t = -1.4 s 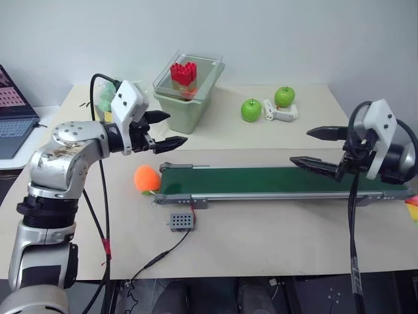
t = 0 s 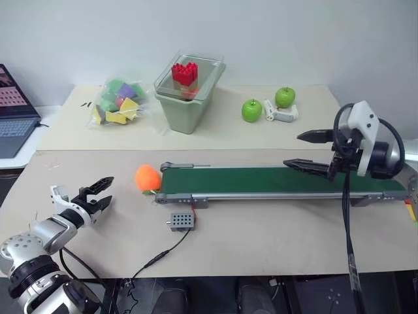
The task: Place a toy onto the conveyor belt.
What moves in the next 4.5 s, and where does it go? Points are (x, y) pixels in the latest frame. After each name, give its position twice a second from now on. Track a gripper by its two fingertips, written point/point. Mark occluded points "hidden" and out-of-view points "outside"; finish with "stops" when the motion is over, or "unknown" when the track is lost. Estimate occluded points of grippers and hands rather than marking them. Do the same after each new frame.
orange plush carrot toy: (148, 179) (148, 178) (149, 177) (139, 171) (142, 131) (178, 157) (199, 172) (226, 173) (260, 171) (296, 169)
left gripper: (112, 196)/(114, 177) (125, 191)/(127, 176) (136, 185)/(138, 175) (134, 176)/(137, 170) (138, 131)/(143, 135) (175, 154)/(177, 158) (194, 160)/(190, 176) (190, 144)/(192, 170) (183, 113)/(195, 140) (176, 121)/(189, 145)
right gripper: (297, 137)/(283, 162) (301, 137)/(287, 162) (306, 136)/(291, 161) (310, 135)/(294, 161) (298, 133)/(283, 158) (298, 135)/(283, 160) (300, 136)/(285, 161) (305, 134)/(289, 160) (309, 131)/(292, 157) (311, 126)/(293, 152)

